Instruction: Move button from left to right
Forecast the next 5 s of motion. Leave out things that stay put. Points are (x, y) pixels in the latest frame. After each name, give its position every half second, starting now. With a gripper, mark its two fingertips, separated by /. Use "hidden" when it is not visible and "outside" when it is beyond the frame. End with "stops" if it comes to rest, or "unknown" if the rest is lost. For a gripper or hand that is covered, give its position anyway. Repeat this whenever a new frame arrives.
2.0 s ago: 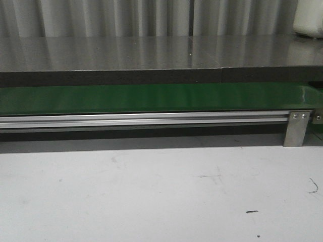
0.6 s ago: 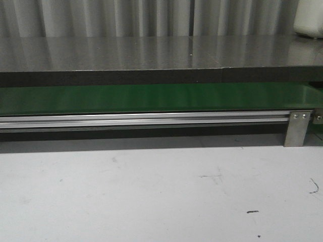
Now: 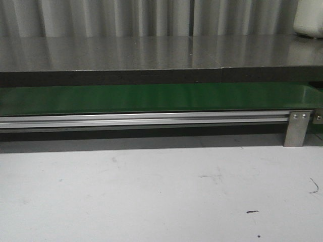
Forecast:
black push button with orange cap: hidden hidden hidden (3, 94) (23, 94) (42, 94) (61, 93) (81, 93) (101, 93) (122, 92) (142, 92)

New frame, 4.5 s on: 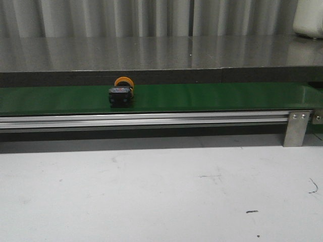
black push button with orange cap: (122, 92) (142, 92) (163, 91) (182, 91) (202, 90) (222, 90) (242, 89) (261, 89) (274, 88) (277, 86) hidden
gripper: outside outside outside outside outside outside (284, 58)/(322, 59) (263, 81)/(302, 81) (253, 97)/(286, 97) (264, 94)/(284, 94) outside

